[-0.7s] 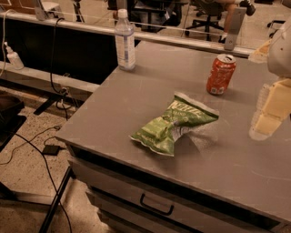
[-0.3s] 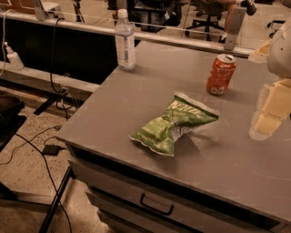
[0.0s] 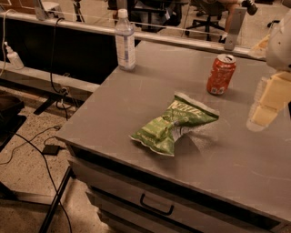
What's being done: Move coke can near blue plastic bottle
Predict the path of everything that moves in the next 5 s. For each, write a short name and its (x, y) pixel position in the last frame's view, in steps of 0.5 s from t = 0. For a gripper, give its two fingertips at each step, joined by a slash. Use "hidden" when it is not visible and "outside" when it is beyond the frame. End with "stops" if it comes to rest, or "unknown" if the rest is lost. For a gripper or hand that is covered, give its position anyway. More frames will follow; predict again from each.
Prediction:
red coke can: (221, 75) (221, 75) (221, 75) (221, 75) (221, 75) (221, 74) (220, 74) (220, 74) (220, 74) (217, 69) (205, 53)
robot gripper with yellow fingers: (254, 127)/(251, 54) (249, 104)/(252, 43) (239, 87)/(251, 39) (227, 78)/(244, 40) (216, 79)/(232, 47) (211, 76)/(223, 56) (209, 75)/(219, 60) (209, 74)/(218, 61) (209, 74)/(218, 61) (206, 70)/(215, 57) (193, 53)/(203, 41)

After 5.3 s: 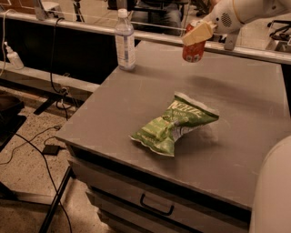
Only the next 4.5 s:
red coke can: (195, 41) (192, 43) (182, 47) (172, 52) (161, 57) (153, 59) (150, 59) (147, 58) stops
robot gripper with yellow fingers: (184, 41)/(193, 30) (181, 43)/(190, 31) (171, 47)/(181, 35) (163, 52)/(171, 40) (152, 57)/(161, 45) (144, 59)/(153, 47) (140, 58)/(149, 46) (137, 59)/(147, 44) (134, 66)/(147, 40) (145, 59)/(155, 36)

